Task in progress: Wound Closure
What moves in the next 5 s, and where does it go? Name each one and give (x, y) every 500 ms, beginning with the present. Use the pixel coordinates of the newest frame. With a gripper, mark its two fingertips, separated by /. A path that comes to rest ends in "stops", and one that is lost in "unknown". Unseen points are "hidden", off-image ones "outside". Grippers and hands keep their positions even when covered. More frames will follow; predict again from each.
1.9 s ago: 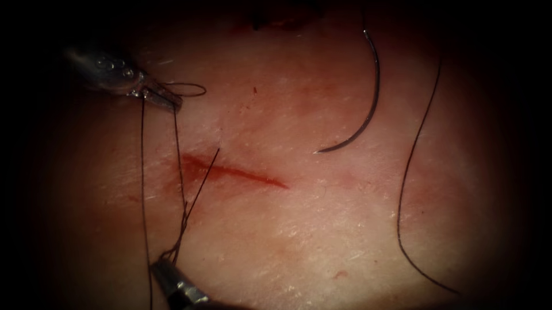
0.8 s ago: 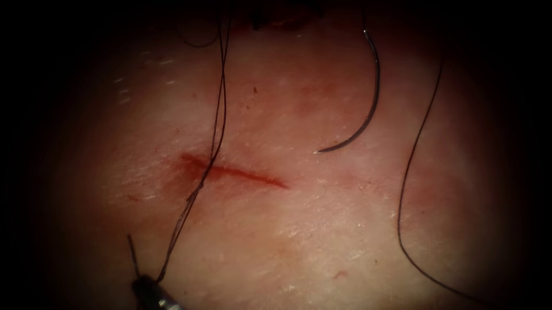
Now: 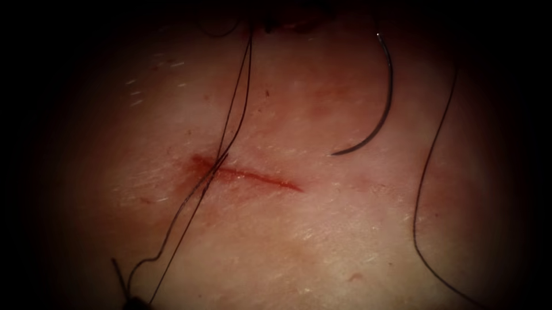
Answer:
black suture thread: (218, 166) (224, 166) (225, 166) (224, 168) (220, 172) (211, 175) (201, 177) (191, 180) (189, 181) stops
curved suture needle: (379, 110) (388, 110) (390, 109) (391, 111) (388, 113) (382, 113) (375, 111) (368, 108) stops
left gripper: outside outside outside outside outside outside outside (195, 8)/(192, 16) (178, 15)/(177, 24) (161, 23)/(161, 31) (144, 30)/(145, 39)
right gripper: (127, 302)/(136, 298) (122, 297)/(131, 293) (121, 298)/(130, 294) (120, 305)/(130, 302) outside outside outside outside outside outside (185, 193)/(220, 136)

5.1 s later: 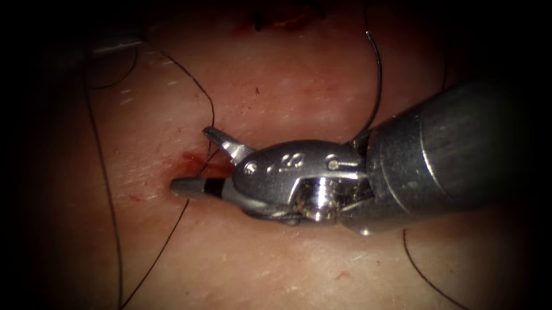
black suture thread: (185, 182) (184, 195) (184, 202) (185, 201) (183, 205) (185, 207) (185, 206) (184, 206) (184, 215) (183, 219) (179, 219)
left gripper: (142, 34)/(144, 42) (153, 117)/(155, 127) (163, 175)/(165, 186) (166, 179)/(167, 189) (163, 179)/(164, 189) (161, 177)/(161, 189) (158, 183)/(159, 196) (158, 182)/(158, 195) (159, 187)/(159, 199) (159, 192)/(158, 203) (155, 194)/(155, 205)
right gripper: (171, 185)/(205, 130) (169, 147)/(204, 100) (161, 125)/(196, 83) (139, 141)/(169, 97) (113, 166)/(133, 118) (119, 183)/(130, 132) (157, 186)/(141, 131) (175, 208)/(139, 152) (187, 252)/(139, 205) (187, 282)/(146, 250) (174, 300)/(155, 286)

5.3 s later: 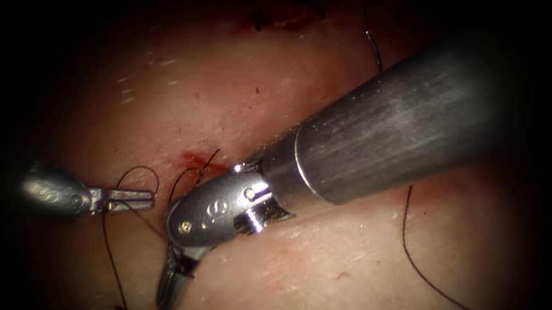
black suture thread: (177, 219) (179, 216) (183, 202) (197, 185) (204, 169) (204, 165) (205, 169) (208, 167) (208, 165) (204, 165) (209, 162)
curved suture needle: (368, 108) (368, 108) (368, 108) (369, 106) (372, 98) (375, 93) (372, 98) (367, 107) stops
left gripper: (154, 195)/(153, 206) (141, 208)/(141, 218) (111, 240)/(111, 250) (74, 274)/(75, 285) (59, 282)/(61, 292) (54, 289)/(56, 299) outside (66, 267)/(68, 279) (90, 191)/(90, 206) (144, 120)/(145, 135) (196, 81)/(196, 96)
right gripper: (167, 309)/(160, 306) (187, 253)/(180, 246) (212, 194)/(206, 186) (235, 140)/(230, 133) (255, 94)/(253, 87) (259, 91)/(257, 84) (259, 89)/(262, 74) (267, 76)/(282, 36) (242, 82)/(263, 36) (158, 136)/(186, 88) (121, 173)/(154, 121)

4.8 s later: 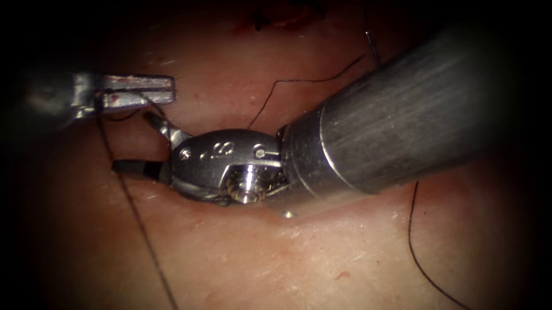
black suture thread: (203, 164) (217, 159) (228, 152) (238, 144) (248, 139) (245, 129) (241, 128) (241, 127) (241, 125) (227, 174) (217, 186)
left gripper: (173, 82)/(174, 97) (222, 81)/(222, 94) (222, 94)/(221, 107) (209, 111)/(208, 123) (199, 131)/(198, 143) (197, 98)/(196, 110) (216, 94)/(215, 106) (214, 102)/(213, 114) (213, 109)/(212, 122) (191, 144)/(189, 156) (172, 143)/(171, 156)
right gripper: (113, 165)/(146, 115) (130, 182)/(164, 127) (144, 176)/(180, 120) (156, 165)/(195, 108) (168, 158)/(210, 101) (157, 173)/(202, 120) (123, 171)/(168, 115) (133, 163)/(178, 106) (143, 156)/(188, 98) (179, 141)/(228, 87) (196, 128)/(249, 78)

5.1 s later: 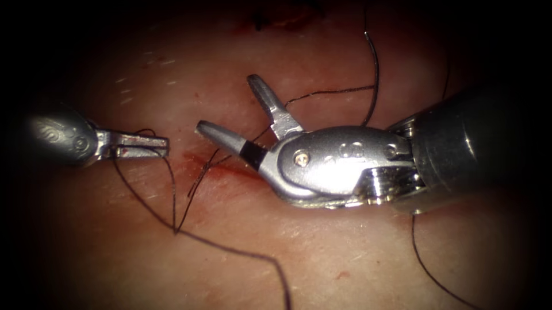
black suture thread: (216, 186) (226, 177) (236, 168) (234, 164) (224, 164) (214, 164) (210, 162) (205, 157) (205, 160) (207, 160) (209, 157)
left gripper: (169, 141)/(168, 153) (177, 108)/(176, 120) (185, 74)/(184, 87) (189, 80)/(189, 93) (192, 112)/(191, 124) (194, 143)/(193, 155) (206, 157)/(205, 169) (214, 166)/(213, 177) (206, 174)/(205, 186) (207, 159)/(206, 172) (209, 143)/(207, 156)
right gripper: (198, 126)/(252, 77) (158, 147)/(190, 115) (119, 168)/(129, 153) (119, 162)/(121, 154) (145, 138)/(149, 129) (172, 115)/(178, 105) (172, 117)/(203, 83) (176, 115)/(234, 76) (186, 113)/(243, 84) (203, 114)/(254, 94) (202, 108)/(250, 93)

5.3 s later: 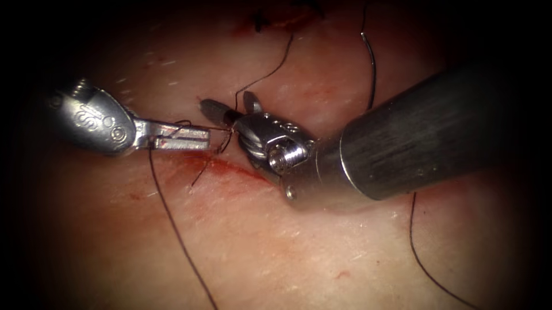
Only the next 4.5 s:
black suture thread: (210, 155) (211, 154) (208, 156) (200, 160) (193, 168) (187, 178) (182, 179) (184, 173) (189, 167) (192, 163)
left gripper: (210, 133)/(208, 146) (210, 112)/(208, 124) (198, 122)/(196, 133) (185, 117)/(184, 128) (180, 97)/(179, 107) (183, 69)/(182, 79) (191, 42)/(190, 52) (196, 28)/(195, 38) outside outside
right gripper: (202, 104)/(248, 93) (216, 102)/(240, 95) (228, 113)/(235, 108) (212, 143)/(219, 136) (190, 186)/(198, 177) (164, 239)/(170, 229) (140, 285)/(143, 276) (141, 296)/(144, 287) (143, 283)/(146, 274) (145, 272)/(147, 263)

